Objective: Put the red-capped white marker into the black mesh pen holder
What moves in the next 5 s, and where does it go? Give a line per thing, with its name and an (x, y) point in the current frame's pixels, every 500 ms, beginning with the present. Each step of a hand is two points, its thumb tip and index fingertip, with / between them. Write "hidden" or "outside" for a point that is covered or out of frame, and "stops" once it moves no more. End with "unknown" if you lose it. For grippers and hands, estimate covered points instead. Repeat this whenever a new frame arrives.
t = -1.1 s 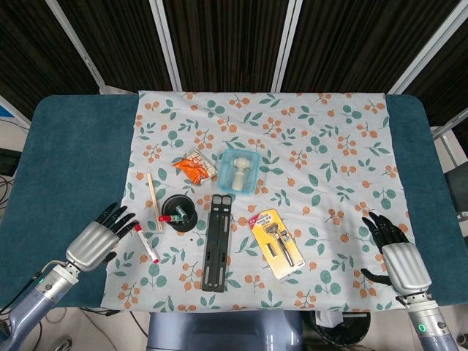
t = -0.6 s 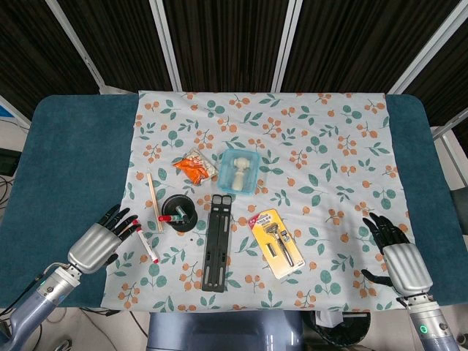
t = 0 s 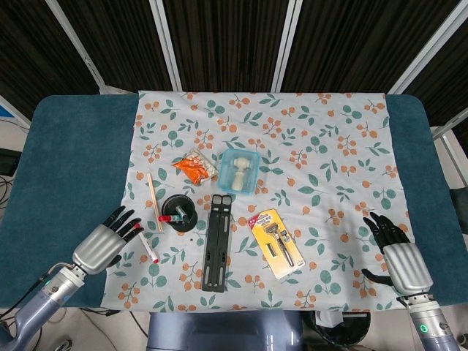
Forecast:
red-capped white marker: (146, 242) (146, 242) (146, 242) (146, 242) (146, 243) (146, 243) (158, 238) (177, 220) (191, 201) (194, 201) (188, 202)
left robot hand: (120, 257)/(143, 229) (136, 257)/(155, 235) (145, 256)/(163, 237) (144, 255)/(160, 237) (146, 253)/(159, 237) (148, 248)/(157, 234) (162, 244)/(165, 228) (177, 229)/(180, 210) (184, 215)/(194, 197) (187, 213)/(197, 196) (181, 213)/(190, 195)

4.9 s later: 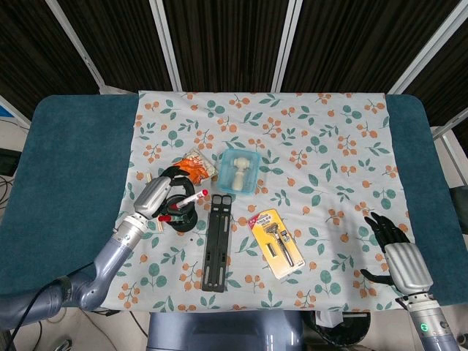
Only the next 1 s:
red-capped white marker: (189, 200) (186, 208) (186, 216)
left robot hand: (183, 213)/(191, 196) (176, 216)/(188, 192) (165, 216)/(173, 171)

